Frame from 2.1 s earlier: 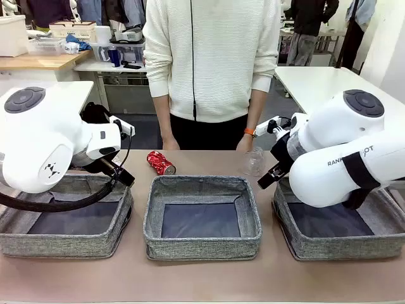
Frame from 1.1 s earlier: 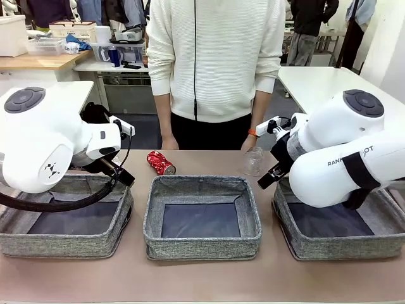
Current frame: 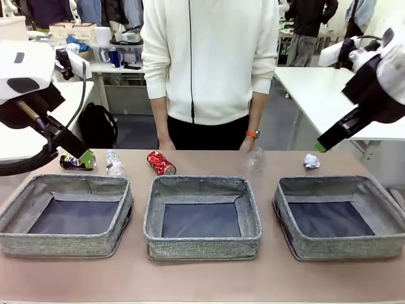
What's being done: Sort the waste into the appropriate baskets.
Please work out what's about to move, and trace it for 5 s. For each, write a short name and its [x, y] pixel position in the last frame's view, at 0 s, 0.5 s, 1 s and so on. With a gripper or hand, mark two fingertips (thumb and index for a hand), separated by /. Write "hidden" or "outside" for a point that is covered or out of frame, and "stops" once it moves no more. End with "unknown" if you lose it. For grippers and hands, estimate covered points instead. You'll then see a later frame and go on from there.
hand on the right: [240, 154]/[244, 161] [239, 153]/[243, 161] [238, 153]/[242, 160] [246, 149]/[251, 155] [258, 141]/[264, 146] [270, 136]/[286, 143] [278, 135]/[301, 142] stops
robot's left gripper: [86, 158]/[61, 137] [78, 153]/[69, 151] outside/[18, 116] [14, 109]/[16, 139] outside/[8, 125] stops
robot's right gripper: [351, 128]/[321, 146] [335, 136]/[314, 132] [352, 131]/[362, 92] [372, 140]/[386, 98] [368, 136]/[382, 93] [369, 137]/[383, 94] [369, 136]/[383, 94] [367, 138]/[378, 96] [355, 127]/[333, 103] [391, 135]/[359, 116] [370, 133]/[340, 121]

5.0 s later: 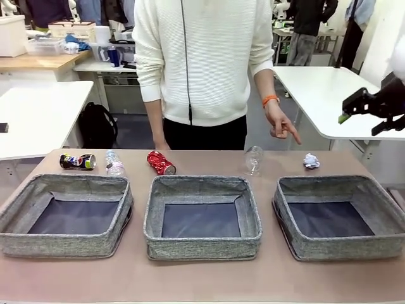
crumpled white paper: [311, 161] [311, 161] [311, 161] [311, 161] [311, 161] [309, 162] [306, 162] [321, 152] [347, 134] [360, 125] [355, 120]
hand on the right: [278, 135]/[300, 143] [278, 135]/[299, 144] [277, 134]/[297, 144] [276, 134]/[296, 145] [276, 135]/[296, 145] [275, 135]/[295, 146] [275, 136]/[295, 147] [271, 141]/[286, 151] [262, 149]/[269, 157] [250, 154]/[253, 161] [236, 154]/[239, 162]
robot's right gripper: [370, 133]/[340, 121] [344, 144]/[318, 140] [328, 156]/[305, 153] [323, 161]/[301, 157] [318, 163]/[304, 161] [317, 164]/[305, 162] [312, 164]/[310, 164] [313, 164]/[312, 164] [360, 144]/[358, 144] [360, 130]/[357, 129] [366, 130]/[363, 128]

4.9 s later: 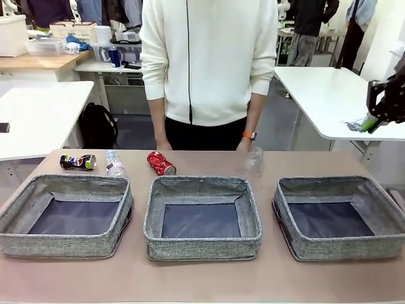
crumpled white paper: [356, 126] [349, 95] [261, 52] [210, 44] [206, 53] [208, 53] [208, 53] [208, 53] [208, 53] [182, 70] [157, 86]
hand on the left: [171, 155]/[166, 163] [160, 155]/[155, 163] [158, 156]/[153, 164] [158, 156]/[153, 164] [161, 156]/[156, 164] [171, 156]/[166, 164] [175, 156]/[170, 163] [177, 154]/[171, 161] [185, 115]/[187, 126] [164, 124]/[155, 136] [144, 133]/[124, 146]
hand on the right: [236, 155]/[240, 162] [234, 154]/[237, 161] [235, 153]/[239, 161] [236, 153]/[240, 161] [237, 155]/[241, 163] [243, 156]/[247, 164] stops
robot's right gripper: [367, 130]/[364, 129] [362, 92]/[357, 91] [275, 31]/[271, 30] [208, 45]/[204, 45] [223, 48]/[219, 48] [222, 48]/[218, 48] stops

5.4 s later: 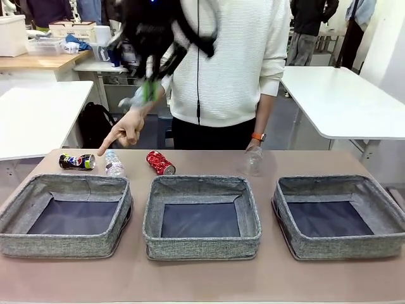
crumpled white paper: [136, 99] [114, 130] [90, 161] [78, 187] [88, 209] stops
hand on the left: [127, 141]/[99, 155] [128, 141]/[100, 154] [128, 140]/[100, 154] [128, 139]/[102, 153] [128, 139]/[102, 153] [129, 139]/[104, 153] [157, 134]/[147, 142] [166, 135]/[159, 142] [167, 139]/[160, 146] [168, 142]/[162, 149] [170, 145]/[164, 152]
robot's right gripper: [155, 94]/[151, 94] [109, 154]/[106, 154] [106, 154]/[102, 154] [86, 179]/[81, 180] [90, 168]/[72, 172] [98, 163]/[63, 171] [127, 142]/[91, 150] [182, 164]/[145, 171] [169, 155]/[132, 157] [180, 152]/[151, 129] [209, 162]/[189, 134]

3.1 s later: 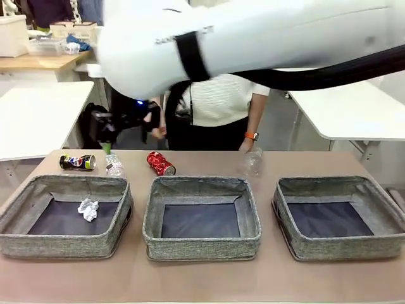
hand on the left: [165, 133]/[158, 140] [166, 136]/[159, 143] [167, 139]/[161, 146] [168, 142]/[162, 149] [170, 145]/[164, 153] [171, 148]/[165, 156] [172, 151]/[167, 159] [174, 155]/[169, 162] stops
robot's left gripper: outside outside outside outside outside outside [48, 137]/[46, 178] [91, 130]/[88, 168] [85, 131]/[82, 171] stops
robot's right gripper: [143, 141]/[107, 150] [177, 160]/[140, 167] [171, 154]/[135, 152] [194, 156]/[170, 130] [209, 162]/[189, 134] [209, 162]/[189, 134] [230, 173]/[215, 144] [227, 166]/[213, 136] [289, 157]/[296, 122] [321, 178]/[334, 141] [316, 175]/[326, 138]

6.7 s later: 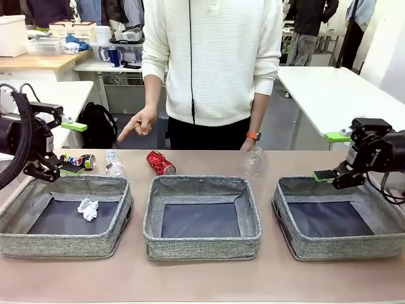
robot's left gripper: [84, 131]/[82, 171] [94, 132]/[83, 165] [108, 129]/[78, 147] [94, 137]/[60, 150] [99, 138]/[66, 143] [111, 139]/[84, 141] [124, 156]/[98, 160] [130, 165]/[105, 170] [123, 169]/[113, 171] [118, 169]/[116, 169] [119, 167]/[113, 168]

